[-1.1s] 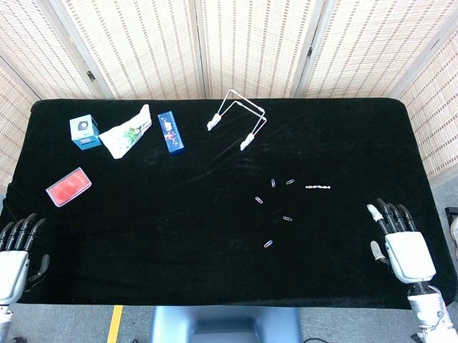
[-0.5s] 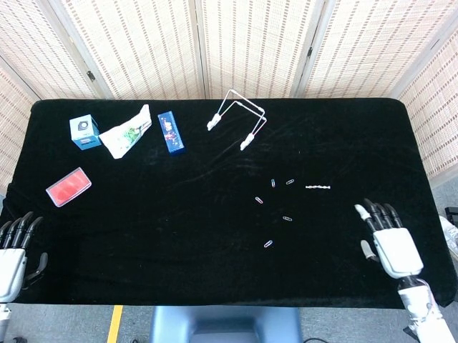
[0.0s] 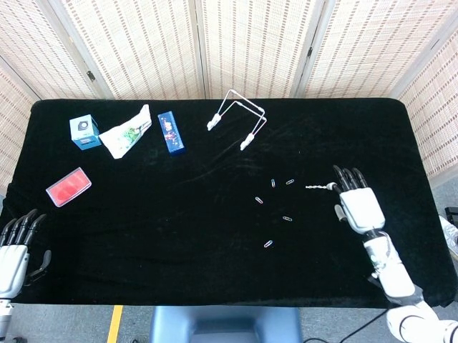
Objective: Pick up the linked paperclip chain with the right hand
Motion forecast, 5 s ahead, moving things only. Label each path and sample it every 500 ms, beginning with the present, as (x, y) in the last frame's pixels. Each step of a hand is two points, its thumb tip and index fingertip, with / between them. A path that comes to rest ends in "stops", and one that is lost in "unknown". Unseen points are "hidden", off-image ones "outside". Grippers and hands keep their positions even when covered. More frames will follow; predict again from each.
right robot hand: (336, 206)/(328, 186) (315, 187)/(310, 173) (309, 191)/(304, 178) (309, 192)/(305, 182) (308, 191)/(305, 183) (308, 190)/(305, 185) (309, 190)/(307, 186) (309, 191)/(307, 187) (307, 189)/(305, 185) (306, 186)/(305, 183) (306, 184)/(304, 181)

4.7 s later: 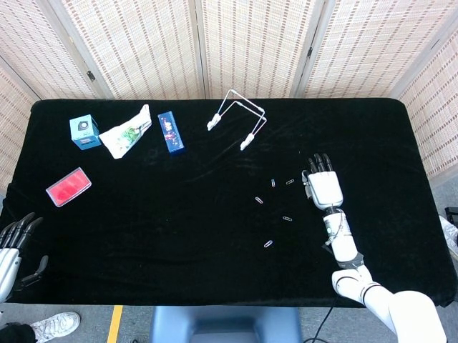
silver linked chain: (316, 184) (315, 183) (310, 181) (303, 181) (295, 181) (285, 180) (283, 180) (299, 185) (329, 209) (336, 222) (341, 231)
small metal paperclip: (290, 182) (290, 182) (290, 182) (290, 182) (286, 182) (277, 181) (275, 181) (292, 187) (322, 209) (330, 223) (334, 231)
small metal paperclip: (273, 183) (273, 183) (273, 183) (273, 183) (273, 183) (273, 183) (274, 181) (291, 186) (321, 209) (328, 222) (332, 229)
right robot hand: (307, 186)/(305, 182) (306, 184)/(304, 180) (302, 181)/(300, 177) (296, 180)/(294, 177) (290, 180)/(288, 177) (282, 180)/(280, 176) (279, 179)/(277, 176) (298, 187)/(297, 183) (331, 211)/(330, 206) (338, 224)/(337, 219) (339, 227)/(337, 205)

